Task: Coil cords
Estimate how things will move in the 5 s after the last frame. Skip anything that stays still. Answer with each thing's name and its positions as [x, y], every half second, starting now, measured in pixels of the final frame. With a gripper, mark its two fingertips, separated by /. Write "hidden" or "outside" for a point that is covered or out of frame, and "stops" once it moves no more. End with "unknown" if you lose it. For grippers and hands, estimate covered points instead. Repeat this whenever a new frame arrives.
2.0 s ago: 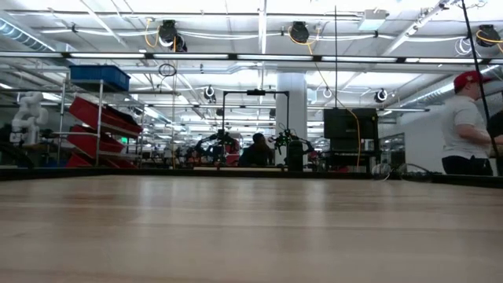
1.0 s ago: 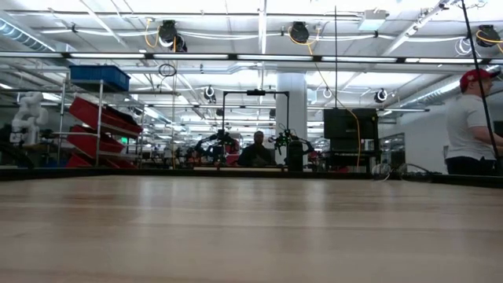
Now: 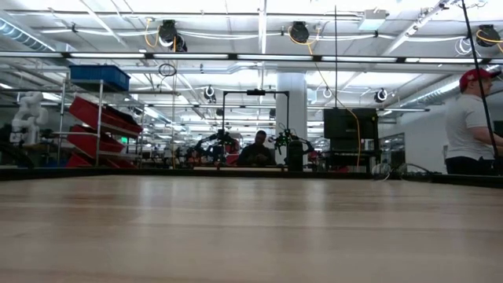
black spool of cord: hidden hidden hidden hidden hidden hidden [272, 8] [265, 75] [258, 132] [253, 158] [251, 167]
left gripper: outside outside outside outside outside outside outside [239, 123]/[245, 108] [241, 142]/[246, 126] [244, 174]/[247, 156] [243, 183]/[247, 165]

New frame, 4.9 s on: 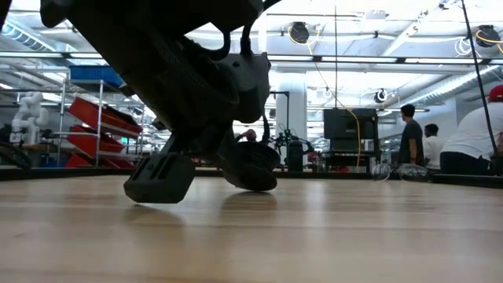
black spool of cord: [251, 167] [251, 170] [251, 180] stops
left gripper: [244, 183]/[247, 165] [242, 182]/[248, 163] [228, 160]/[235, 149] outside outside outside outside [196, 39]/[197, 33] [179, 40]/[181, 35] [160, 61]/[161, 57] [145, 68]/[145, 62]
right gripper: outside outside outside outside outside outside outside [432, 67]/[432, 61] [429, 86]/[428, 79] [420, 83]/[420, 77] [417, 84]/[416, 78]

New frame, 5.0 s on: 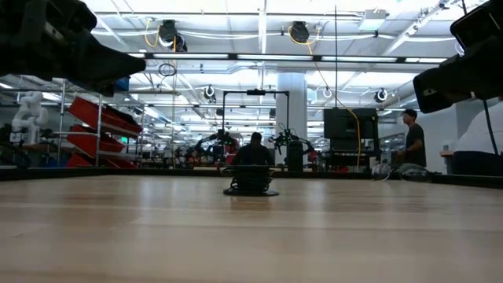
left gripper: [145, 68]/[145, 62] [137, 65]/[138, 60] [130, 62]/[130, 57] [128, 65]/[129, 60] [127, 69]/[128, 63] [125, 70]/[127, 64] [122, 62]/[123, 57] [117, 55]/[118, 50] [127, 64]/[128, 59] stops
right gripper: [417, 84]/[416, 78] [418, 79]/[417, 74] [421, 68]/[421, 63] [418, 66]/[418, 60] [414, 64]/[414, 58] [411, 62]/[411, 56] [409, 64]/[408, 58] [408, 65]/[407, 60] [401, 71]/[401, 65] stops

